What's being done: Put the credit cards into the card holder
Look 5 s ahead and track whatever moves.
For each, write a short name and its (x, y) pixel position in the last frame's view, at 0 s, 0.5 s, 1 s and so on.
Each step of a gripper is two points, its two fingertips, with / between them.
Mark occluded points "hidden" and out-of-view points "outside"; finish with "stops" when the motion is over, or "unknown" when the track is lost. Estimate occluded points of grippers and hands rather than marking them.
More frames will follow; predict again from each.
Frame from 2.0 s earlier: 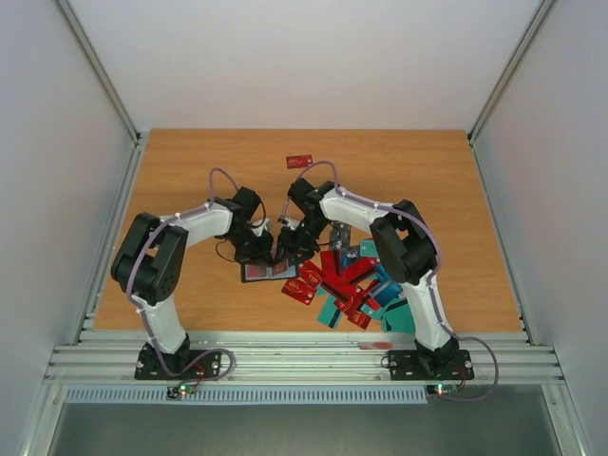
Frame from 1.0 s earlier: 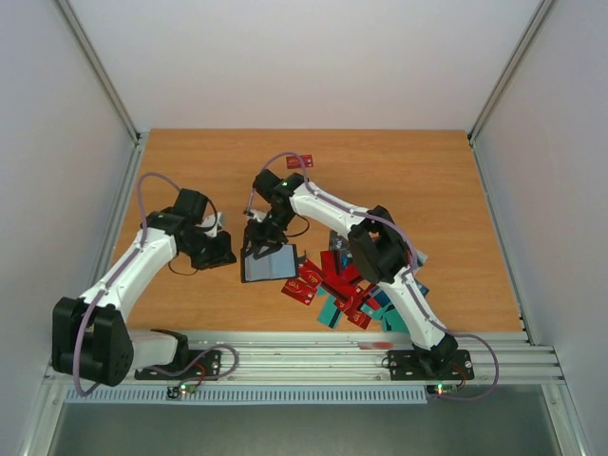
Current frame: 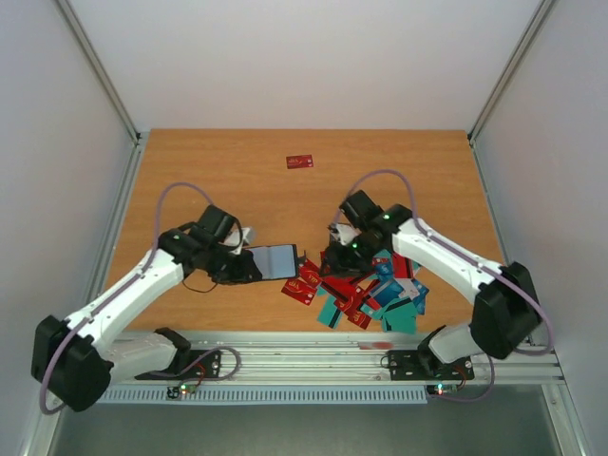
robot's left gripper: (258, 278)/(261, 278) (308, 296)/(313, 297) (317, 290)/(322, 291) (325, 287)/(326, 287) (327, 290)/(327, 290) (327, 290)/(327, 290) (332, 290)/(332, 290) (326, 286)/(326, 286) (312, 285)/(312, 285) (312, 285)/(312, 285) (326, 291)/(326, 291)
robot's right gripper: (320, 279)/(331, 274) (347, 296)/(361, 294) (344, 285)/(356, 285) (344, 282)/(356, 282) (345, 287)/(356, 288) (343, 287)/(354, 289) (342, 290)/(348, 291) (340, 290)/(345, 291) (341, 290)/(348, 291) (337, 279)/(344, 281) (336, 285)/(343, 286)

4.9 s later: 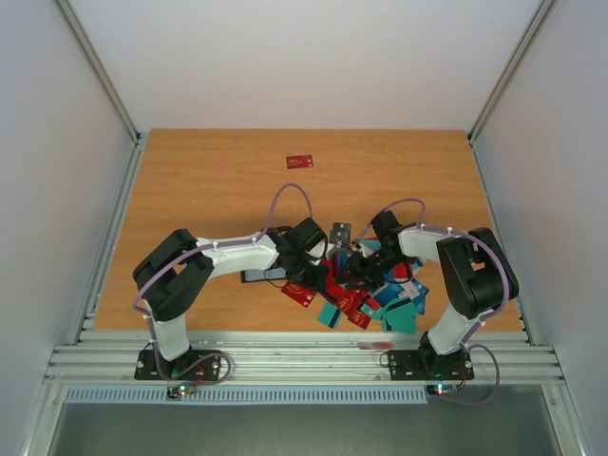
robot's left gripper: (325, 290)/(325, 290) (325, 298)/(325, 298) (325, 299)/(325, 299) (328, 302)/(328, 302) (322, 303)/(322, 303) (304, 293)/(304, 293) (302, 290)/(302, 290) (307, 292)/(307, 292) (305, 293)/(305, 293) (306, 290)/(306, 290) (293, 278)/(298, 278)
robot's right gripper: (336, 285)/(344, 286) (335, 288)/(342, 288) (336, 291)/(344, 290) (333, 291)/(340, 291) (330, 297)/(334, 298) (327, 277)/(332, 276) (332, 284)/(338, 283) (330, 291)/(338, 290) (333, 290)/(343, 288) (332, 288)/(342, 286) (309, 262)/(316, 261)

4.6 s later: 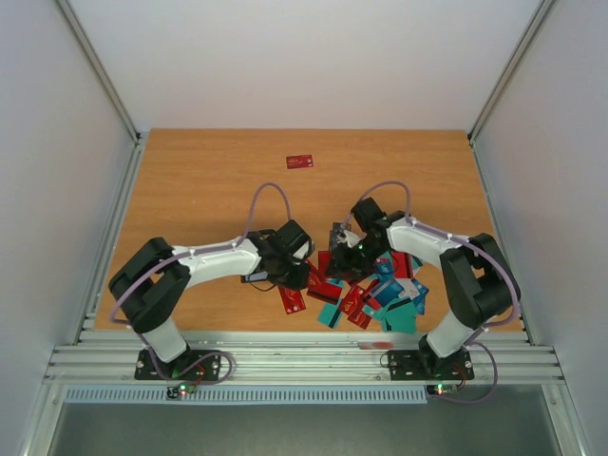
red VIP credit card: (310, 276) (305, 283) (300, 290) (298, 296) (301, 301) (301, 301) (301, 303) (300, 313) (297, 325) stops
red credit card with gold lettering: (293, 298) (291, 300) (289, 301) (291, 303) (293, 305) (294, 305) (294, 305) (291, 310) (287, 318) stops
red card with black stripe: (324, 292) (323, 297) (322, 302) (321, 305) (322, 305) (324, 302) stops
robot's left gripper: (304, 286)/(306, 286) (292, 275)/(296, 275) (287, 276)/(291, 276) (287, 293)/(291, 294) (295, 310)/(300, 311) (296, 278)/(307, 283) (294, 280)/(306, 285) (301, 295)/(313, 300) (290, 305)/(302, 308) (292, 306)/(300, 308) (283, 316)/(290, 318)
robot's right gripper: (325, 278)/(334, 277) (304, 257)/(311, 256) (301, 277)/(306, 277) (298, 304)/(304, 303) (307, 303)/(314, 300) (321, 302)/(329, 299) (332, 309)/(341, 305) (332, 310)/(342, 306) (328, 311)/(337, 308) (327, 324)/(336, 323) (309, 343)/(321, 342)

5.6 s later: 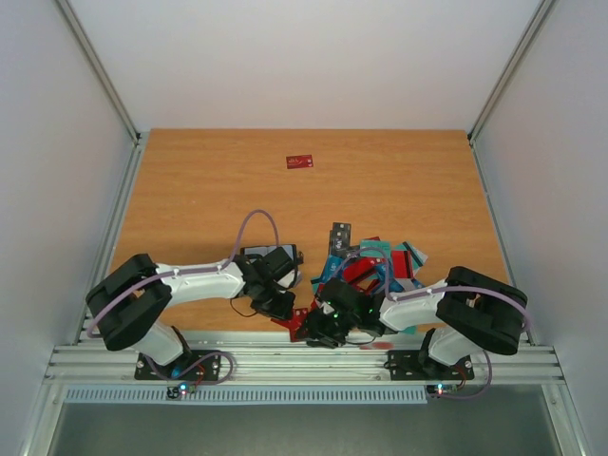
red VIP credit card: (299, 324) (300, 319) (299, 277) (299, 233) (295, 201) (292, 189) (290, 192) (283, 204) (257, 238) (259, 246) (259, 252)
robot's left gripper: (288, 318)/(291, 319) (290, 319)/(292, 320) (278, 286)/(290, 290) (265, 236)/(282, 238) (272, 207)/(282, 205) (276, 190)/(279, 189) (284, 190)/(284, 190) (276, 200)/(276, 200) (251, 239)/(251, 239) (255, 246)/(255, 246) (256, 251)/(256, 251)
robot's right gripper: (297, 340)/(307, 340) (299, 336)/(301, 336) (306, 309)/(306, 309) (304, 247)/(304, 247) (297, 222)/(297, 222) (297, 213)/(297, 213) (297, 215)/(297, 215) (295, 218)/(295, 215) (286, 251)/(292, 250) (279, 267)/(285, 267) (282, 262)/(288, 262)

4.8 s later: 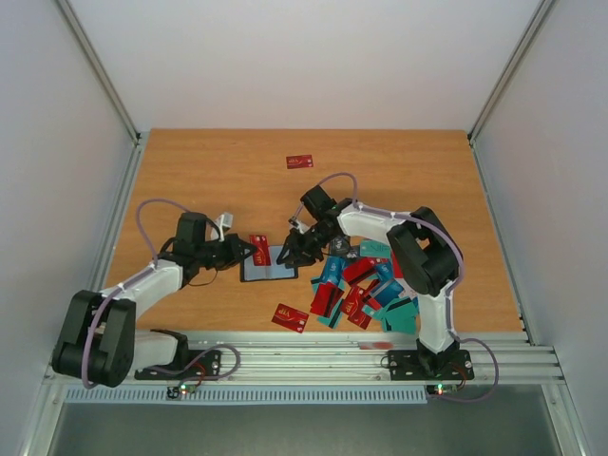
red VIP credit card: (259, 250) (259, 258) (260, 262) (262, 262) (264, 261) (265, 259) (267, 260) (272, 260) stops
robot's left gripper: (256, 249)/(256, 249) (256, 257)/(256, 257) (257, 261)/(257, 261) (259, 262)/(259, 262) (260, 258)/(260, 258) (261, 257)/(261, 257) (265, 258)/(265, 258) (270, 259)/(270, 259) (275, 258)/(275, 258) (266, 262)/(272, 260) (266, 266)/(276, 263)

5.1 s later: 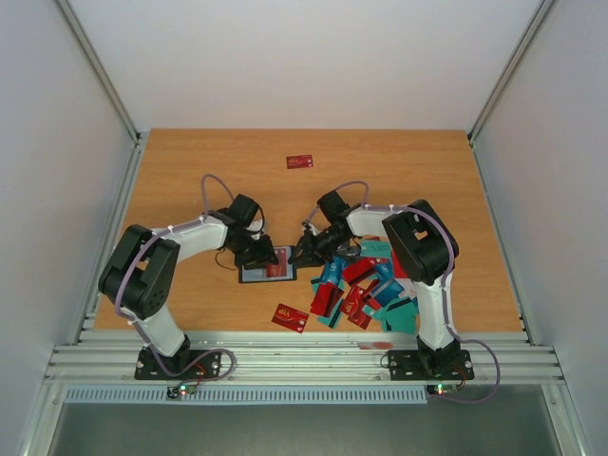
red VIP credit card: (276, 262) (279, 263) (281, 264) (282, 265) (283, 265) (283, 265) (283, 265) (282, 265) (281, 265) (270, 264) (262, 264)
robot's left gripper: (268, 266)/(278, 263) (270, 266)/(280, 264) (268, 269)/(281, 267) (271, 262)/(275, 262) (275, 268)/(276, 268) (276, 269)/(276, 269) (277, 269)/(277, 269) (277, 269)/(277, 269) (277, 264)/(277, 264) (261, 249)/(262, 249) (235, 261)/(237, 260)
robot's right gripper: (289, 265)/(293, 266) (289, 265)/(293, 266) (291, 267)/(296, 268) (291, 263)/(298, 264) (288, 259)/(295, 262) (288, 263)/(294, 266) (287, 264)/(293, 267) (284, 266)/(290, 268) (281, 264)/(287, 266) (273, 257)/(279, 259) (233, 241)/(241, 243)

